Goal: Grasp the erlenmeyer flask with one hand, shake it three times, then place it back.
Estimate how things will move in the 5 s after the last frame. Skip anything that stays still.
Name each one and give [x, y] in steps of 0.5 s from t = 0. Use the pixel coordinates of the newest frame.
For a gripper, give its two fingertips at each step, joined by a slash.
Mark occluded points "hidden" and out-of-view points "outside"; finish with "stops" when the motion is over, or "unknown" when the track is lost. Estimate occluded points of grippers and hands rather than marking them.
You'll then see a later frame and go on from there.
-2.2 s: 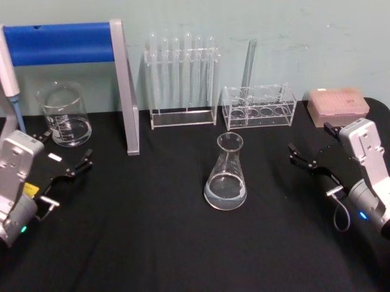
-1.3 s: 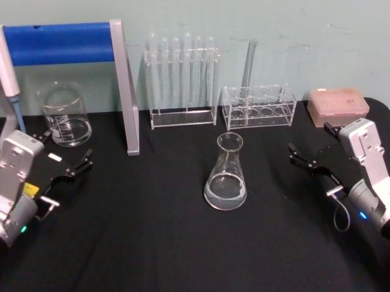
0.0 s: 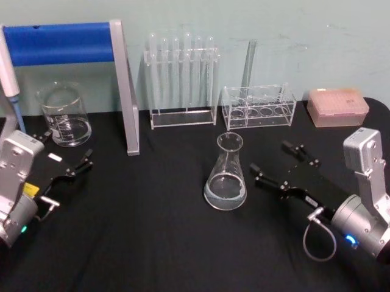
glass erlenmeyer flask: [226, 175] [226, 175] [226, 175] [226, 175] [226, 175] [226, 174] [227, 173] [229, 159] [232, 146] [233, 141] [224, 146]
robot's right gripper: [254, 166]/[285, 144] [235, 180]/[263, 158] [221, 169]/[250, 147] [213, 159]/[242, 138] [211, 156]/[240, 136] [213, 154]/[237, 138] [218, 151]/[232, 141] [219, 138]/[233, 129] [223, 115]/[238, 105] [223, 114]/[239, 104] [217, 119]/[232, 108]

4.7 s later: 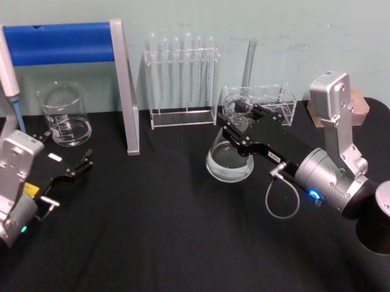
glass erlenmeyer flask: [232, 142] [219, 149] [177, 175] [179, 172] [181, 168] [220, 141] [266, 117] [280, 113] [230, 131] [171, 167] [153, 189]
robot's right gripper: [222, 115]/[238, 105] [209, 123]/[224, 111] [162, 150]/[176, 135] [132, 176]/[145, 157] [145, 162]/[158, 145] [209, 111]/[225, 99] [266, 86]/[283, 79] [274, 86]/[291, 78] [220, 104]/[236, 94] [156, 141]/[170, 126] [127, 173]/[140, 155]

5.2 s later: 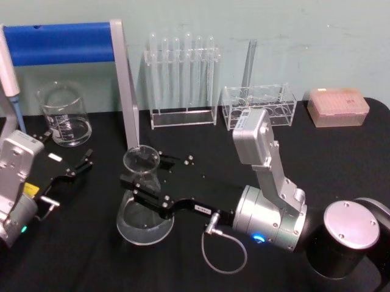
glass erlenmeyer flask: [144, 200] [188, 159] [245, 125] [268, 116] [256, 123] [197, 154] [159, 188] [175, 174] [227, 136] [270, 116] [272, 117]
robot's right gripper: [125, 176]/[138, 157] [173, 131]/[187, 117] [242, 93]/[259, 83] [277, 85]/[294, 77] [251, 93]/[268, 84] [183, 128]/[197, 114] [136, 170]/[148, 151] [151, 154]/[163, 137] [219, 105]/[234, 94] [269, 87]/[285, 79] [271, 88]/[288, 80]

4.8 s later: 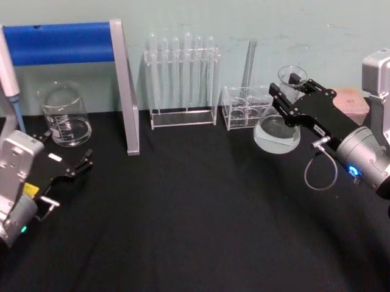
glass erlenmeyer flask: [281, 114] [262, 121] [226, 137] [214, 148] [211, 161] [210, 171] [209, 181] [208, 189] stops
robot's right gripper: [275, 86]/[292, 78] [255, 93]/[271, 85] [216, 111]/[231, 100] [204, 122]/[219, 111] [201, 135]/[214, 124] [199, 150]/[212, 139] [197, 160]/[210, 149] [198, 165]/[211, 154] [198, 168]/[211, 157] [198, 168]/[211, 157] [193, 172]/[215, 154]

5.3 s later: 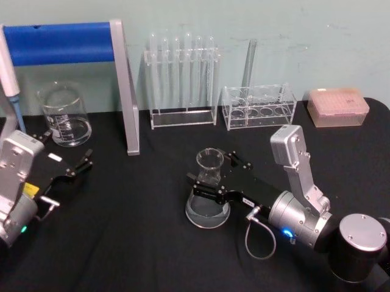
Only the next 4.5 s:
robot's right gripper: [191, 175]/[218, 152] [193, 179]/[220, 154] [215, 196]/[240, 168] [253, 172]/[281, 147] [277, 136]/[311, 119] [265, 142]/[299, 124] stops

